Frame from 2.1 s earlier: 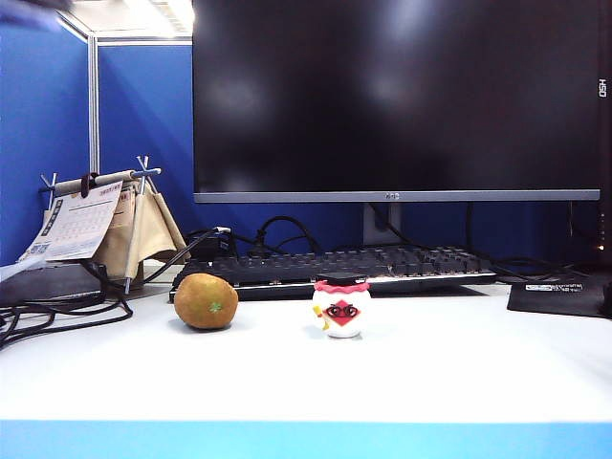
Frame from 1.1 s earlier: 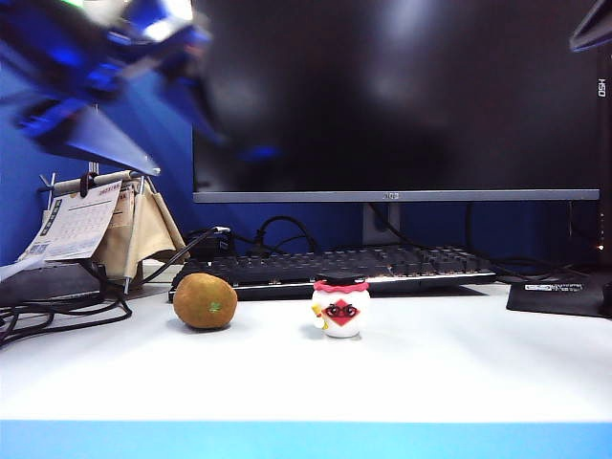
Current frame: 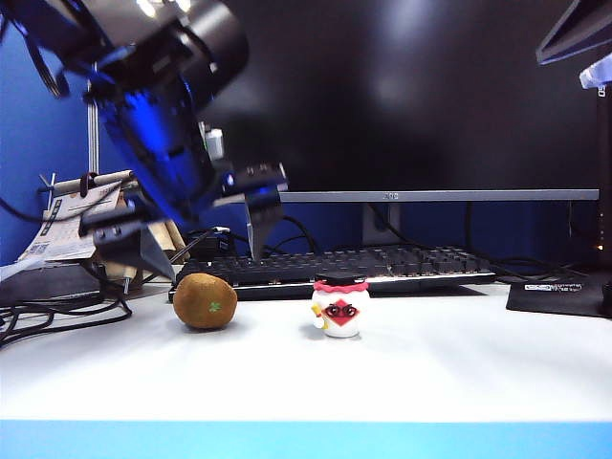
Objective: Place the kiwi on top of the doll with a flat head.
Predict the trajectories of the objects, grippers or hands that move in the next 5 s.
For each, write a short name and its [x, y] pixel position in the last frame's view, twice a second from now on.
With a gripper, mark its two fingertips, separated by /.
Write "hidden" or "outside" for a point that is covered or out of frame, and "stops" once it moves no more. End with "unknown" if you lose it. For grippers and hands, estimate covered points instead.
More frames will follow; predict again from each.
brown kiwi: [206, 301] [205, 301] [203, 301] [204, 276] [223, 235] [299, 191] [302, 186] [314, 193] [336, 236] stops
robot's left gripper: [174, 276]/[256, 257] [161, 310]/[247, 297] [161, 324]/[240, 312] [180, 319]/[226, 315] [204, 240]/[246, 239] [282, 216]/[318, 212] [306, 187]/[337, 184] [306, 226]/[335, 221] [321, 252]/[349, 251] [321, 254]/[349, 253] [325, 254]/[354, 252]
robot's right gripper: [543, 55]/[587, 79] [541, 54]/[584, 79] [542, 61]/[585, 85] [542, 61]/[585, 85] [543, 60]/[586, 84] [554, 60]/[600, 80] stops

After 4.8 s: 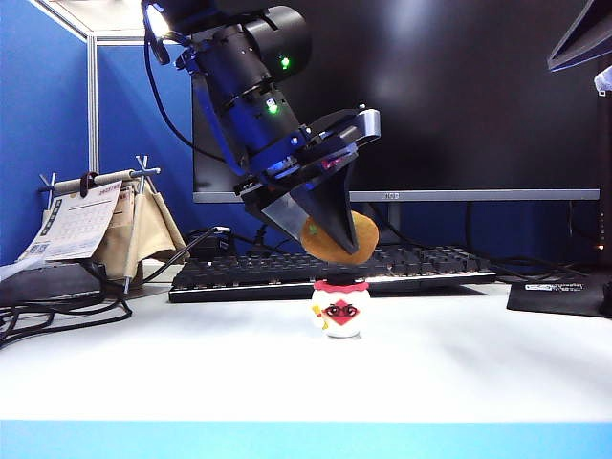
robot's left gripper: [325, 254]/[354, 252] [322, 257]/[351, 255] [321, 257]/[350, 255] [323, 262]/[354, 259] [317, 265]/[357, 261] [308, 269]/[362, 264] [302, 272]/[361, 266] [291, 212]/[346, 206] outside [125, 21]/[128, 19] [29, 198]/[34, 198]
robot's right gripper: [554, 63]/[601, 82] [554, 63]/[601, 82] [554, 63]/[601, 82] [555, 67]/[602, 87] [556, 67]/[602, 87] [556, 67]/[602, 87] [556, 67]/[602, 87] [556, 67]/[602, 87] [601, 29]/outside outside outside

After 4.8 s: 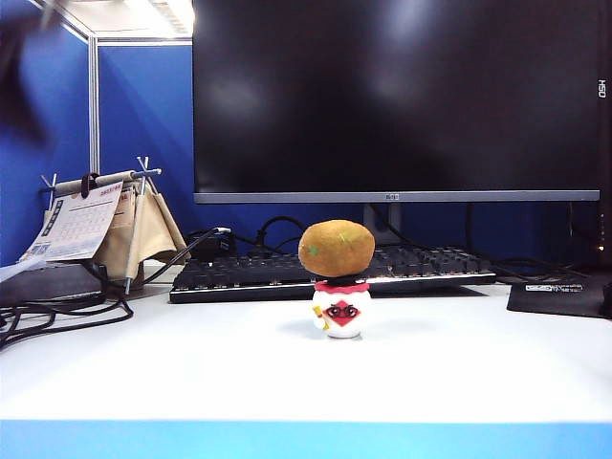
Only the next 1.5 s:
robot's left gripper: [46, 148]/[50, 148] outside outside outside

